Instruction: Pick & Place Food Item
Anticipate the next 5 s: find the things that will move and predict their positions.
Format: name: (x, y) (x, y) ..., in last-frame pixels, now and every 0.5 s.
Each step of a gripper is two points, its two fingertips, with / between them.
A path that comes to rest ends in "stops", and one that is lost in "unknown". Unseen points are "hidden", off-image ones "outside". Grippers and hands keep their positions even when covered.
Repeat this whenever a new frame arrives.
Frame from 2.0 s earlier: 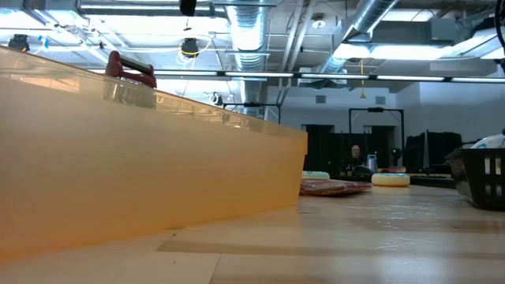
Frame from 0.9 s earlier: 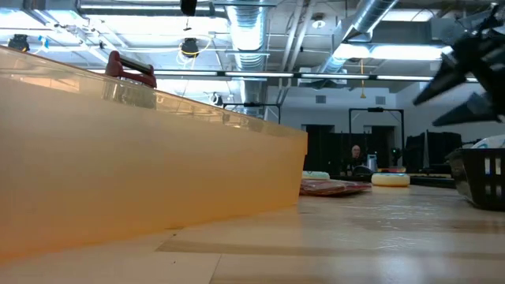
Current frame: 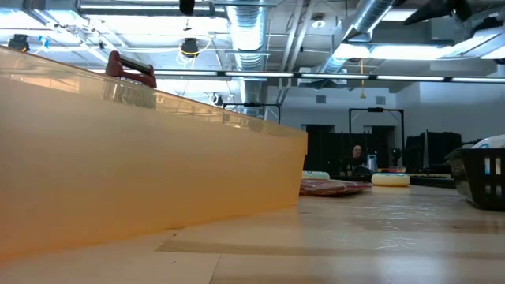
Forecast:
robot's right gripper: (393, 6)/(404, 22) (395, 69)/(411, 70) (397, 129)/(417, 131) (397, 157)/(417, 159) (386, 166)/(404, 169) (392, 170)/(410, 172) (395, 171)/(411, 172) (389, 171)/(408, 173) (395, 174)/(409, 175) (394, 179)/(405, 179) (395, 179)/(405, 179)

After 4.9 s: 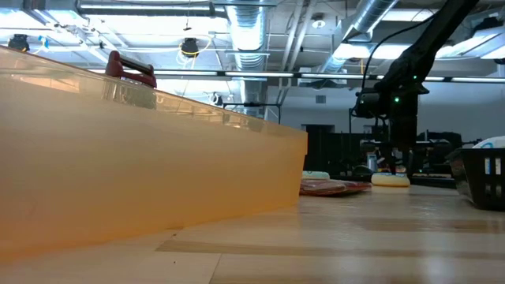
blue frosted donut: (391, 180) (391, 149) (392, 119) (411, 105) (458, 118) (503, 130) (497, 138) (490, 145) (486, 150) stops
black plastic basket: (497, 179) (497, 179) (497, 179) (497, 179) (497, 179) (497, 179) (492, 179) (487, 178) stops
white frosted donut: (496, 153) (496, 153) (496, 153) (496, 153) (496, 153) (496, 153) (485, 154) (475, 155) (469, 156) stops
robot's right gripper: (394, 179)/(405, 179) (390, 168)/(399, 169) (380, 120)/(388, 123) (416, 79)/(424, 87) (503, 54)/outside outside outside (492, 107)/outside (363, 74)/(376, 80) (314, 129)/(323, 133) (317, 160)/(328, 163)

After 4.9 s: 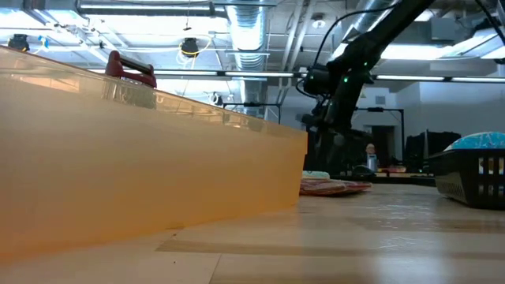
pale green frosted donut: (312, 177) (312, 177) (312, 177) (312, 177) (312, 177) (310, 168) (334, 116) (399, 77) (461, 89) (493, 112) (497, 121)
robot's right gripper: (317, 158)/(327, 161) (310, 168)/(327, 172) (317, 170)/(331, 173) (314, 171)/(329, 174) (316, 178)/(330, 181) (311, 174)/(318, 176) (324, 116)/(330, 119) (400, 72)/(408, 78) (481, 97)/(497, 103) (498, 119)/outside outside

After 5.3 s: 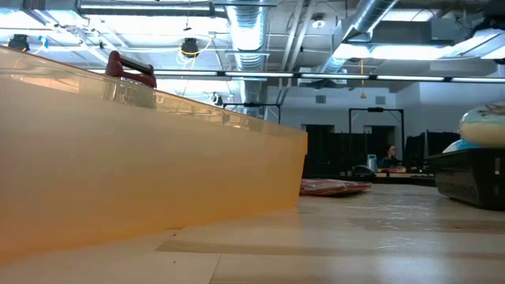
pale green frosted donut: (500, 126) (503, 146) stops
red food packet: (327, 187) (327, 187) (327, 187) (327, 187) (327, 187) (327, 187) (327, 187) (327, 186) (328, 184) (327, 176) (318, 132)
robot's right gripper: outside outside (412, 59)/(434, 70) (344, 47)/(356, 62) (349, 96)/(359, 108) (325, 145)/(334, 154) (314, 167)/(323, 175) (314, 177)/(322, 185) (316, 181)/(319, 184) (316, 175)/(316, 175) (317, 97)/(317, 97)

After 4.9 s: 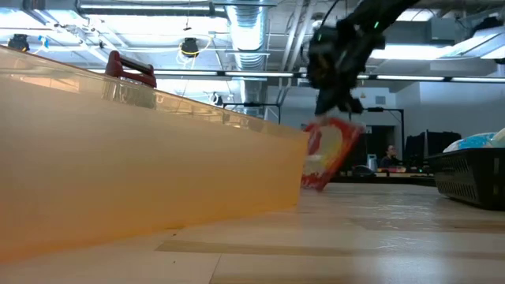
red food packet: (324, 153) (295, 47) (261, 5) (196, 38) hidden hidden hidden hidden hidden hidden hidden
robot's left gripper: outside outside outside outside outside outside outside (126, 43)/(118, 21) (125, 71)/(118, 56) (132, 95)/(126, 85) (135, 100)/(129, 92)
robot's right gripper: (317, 115)/(317, 115) outside outside outside outside (162, 7)/(167, 32) (243, 28)/(248, 54) (284, 20)/(290, 42) (285, 1)/(292, 23) (282, 1)/(290, 23) outside/(291, 18)

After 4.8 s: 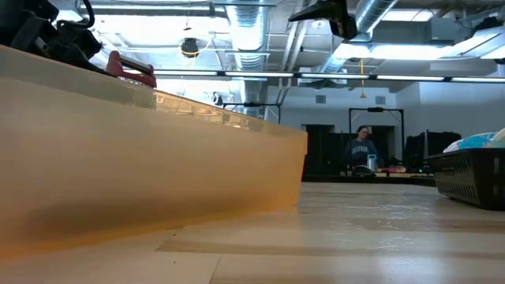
robot's left gripper: (134, 97)/(128, 88) (138, 90)/(134, 82) (136, 75)/(131, 66) (142, 89)/(138, 80) (142, 102)/(139, 94) stops
robot's right gripper: outside/(290, 21) outside/(297, 11) outside/(298, 12) outside/(281, 2) outside (384, 3)/(373, 22) (406, 33)/(394, 49) (406, 44)/(394, 56) (405, 69)/(394, 80) stops

